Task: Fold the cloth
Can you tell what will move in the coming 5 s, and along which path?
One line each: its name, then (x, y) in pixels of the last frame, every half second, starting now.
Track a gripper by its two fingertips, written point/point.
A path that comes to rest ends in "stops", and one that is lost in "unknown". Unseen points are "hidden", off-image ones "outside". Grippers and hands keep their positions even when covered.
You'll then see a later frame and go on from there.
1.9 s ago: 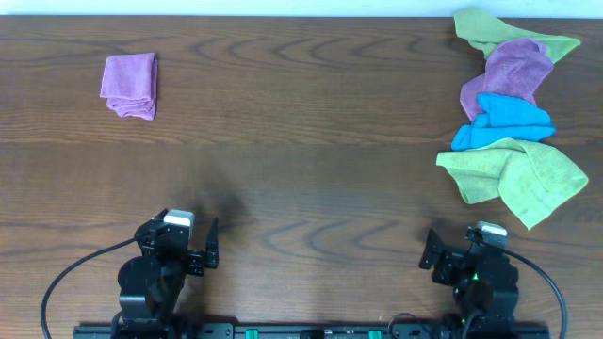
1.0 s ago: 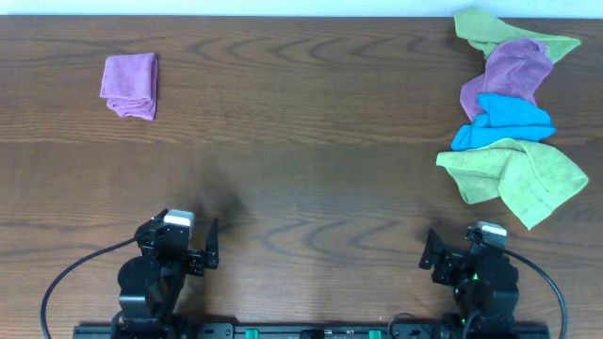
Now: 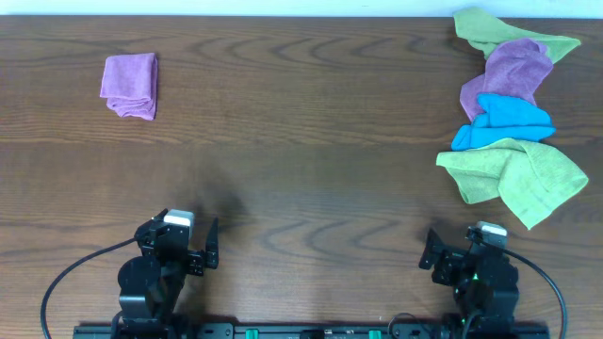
light green cloth with white tag: (516, 177) (516, 177) (516, 177) (516, 177) (516, 177) (516, 177) (516, 177) (516, 177) (512, 172) (465, 143) (329, 129)
robot's right gripper: (431, 232)/(478, 242) (443, 204)/(475, 225) (458, 182)/(485, 209) (479, 157)/(508, 192) (552, 167)/(567, 210) (555, 175)/(565, 215) (583, 170)/(599, 210) (567, 170)/(575, 193) (561, 142)/(561, 142) (485, 71)/(485, 71) (301, 106)/(301, 106)

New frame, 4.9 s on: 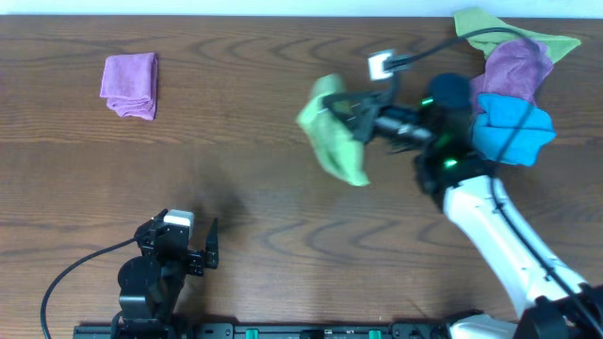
light green cloth with white tag: (334, 132) (308, 118) (293, 114) (312, 94) (315, 88) (285, 137) (327, 167) stops
robot's right gripper: (319, 100)/(319, 100) (320, 50)/(320, 50) (311, 44)/(311, 44) (326, 47)/(326, 47) (309, 36)/(309, 36) (342, 51)/(350, 56) (356, 83)/(390, 96) (328, 154)/(357, 147) (315, 181)/(338, 172) (313, 178)/(331, 170) (313, 170)/(330, 163)

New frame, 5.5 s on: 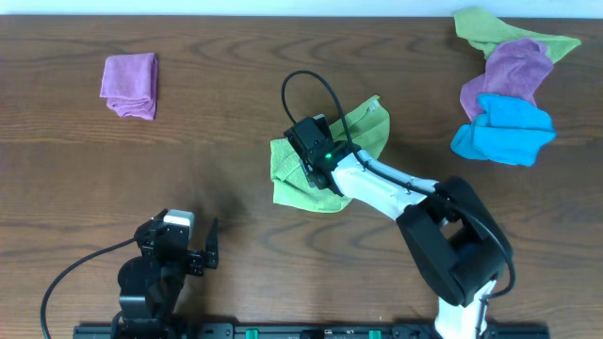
light green cloth with white tag: (330, 162) (338, 166) (346, 169) (351, 172) (358, 174) (369, 176) stops
robot's left gripper: (170, 211)/(215, 220) (170, 211)/(215, 220) (170, 211)/(215, 220) (170, 211)/(215, 220) (170, 211)/(215, 220) (170, 211)/(215, 220) (196, 213)/(237, 229) (234, 225)/(256, 239) (245, 222)/(265, 234) (277, 208)/(307, 223) (316, 200)/(322, 204)
robot's right gripper: (320, 162)/(337, 155) (321, 156)/(327, 154) (339, 161)/(339, 161) (367, 155)/(367, 155) (407, 195)/(425, 198) (381, 190)/(411, 196) (398, 186)/(398, 186) (397, 197)/(397, 197) (389, 182)/(389, 182) (404, 159)/(404, 159) (444, 144)/(444, 144)

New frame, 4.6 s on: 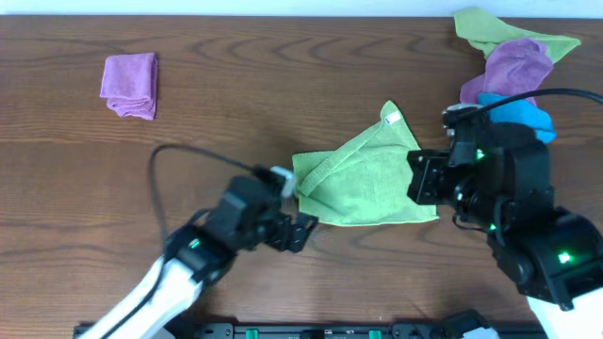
light green cloth with white tag: (369, 176) (369, 176) (368, 176) (367, 176) (337, 191) (334, 191) (332, 190) (330, 186) (328, 181) stops
robot's left gripper: (285, 203)/(317, 220) (319, 203)/(319, 203) (314, 211)/(315, 211) (304, 216)/(304, 216) (244, 232)/(245, 233) (264, 177)/(282, 179) (259, 170)/(283, 175) (274, 177)/(275, 177) (277, 120)/(278, 120) (254, 141)/(289, 145) (281, 154)/(282, 155)
robot's right gripper: (411, 154)/(411, 154) (446, 145)/(446, 145) (446, 151)/(446, 151) (446, 153)/(446, 153) (447, 152)/(447, 152) (445, 152)/(445, 152) (445, 155)/(445, 155) (445, 155)/(445, 155) (445, 155)/(445, 155) (444, 158)/(444, 158) (438, 155)/(438, 155)

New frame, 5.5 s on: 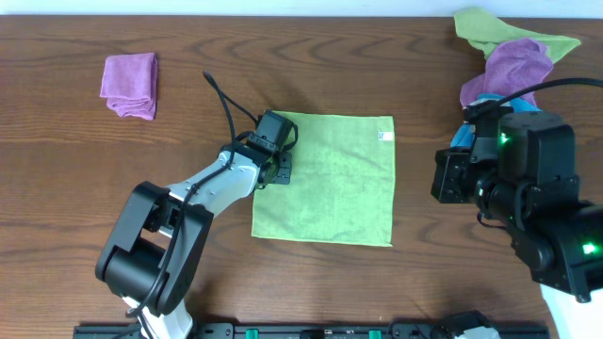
light green cloth with white tag: (325, 179) (301, 179) (296, 179) stops
robot's left gripper: (274, 167)/(275, 167) (247, 170)/(248, 170) (222, 153)/(223, 153) (198, 232)/(209, 230) (216, 238)/(238, 235) (229, 250)/(254, 253) (202, 246)/(242, 238) (211, 245)/(247, 233) (216, 242)/(250, 231) (220, 232)/(248, 219) (235, 240)/(259, 228)
robot's right gripper: (438, 155)/(438, 155) (438, 155)/(438, 155) (456, 171)/(456, 171) (408, 213)/(408, 213) (390, 231)/(390, 231) (390, 229)/(390, 229) (383, 222)/(394, 225) (379, 223)/(389, 227) (376, 224)/(387, 228) (370, 228)/(380, 232) (361, 229)/(368, 233)

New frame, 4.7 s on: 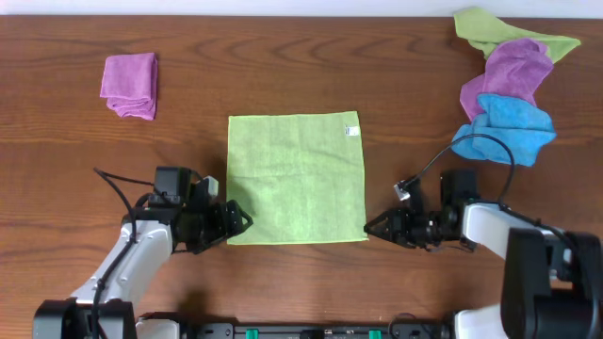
light green cloth with white tag: (296, 179) (296, 179) (296, 179) (296, 179) (296, 179) (296, 179) (296, 179) (296, 179) (296, 179) (297, 179) (301, 168)
robot's left gripper: (226, 232)/(252, 221) (239, 249)/(261, 234) (240, 250)/(261, 235) (229, 237)/(251, 223) (223, 229)/(245, 218) (229, 233)/(248, 222) (240, 244)/(255, 234) (241, 241)/(254, 233) (245, 236)/(251, 232) (246, 235)/(246, 235) (238, 209)/(239, 209)
robot's right gripper: (365, 229)/(373, 233) (361, 229)/(367, 233) (360, 231)/(368, 238) (360, 232)/(369, 238) (360, 231)/(368, 237) (364, 227)/(373, 235) (368, 227)/(376, 235) (361, 231)/(368, 237) (358, 231)/(365, 237) (356, 236)/(356, 236) (365, 217)/(365, 217)

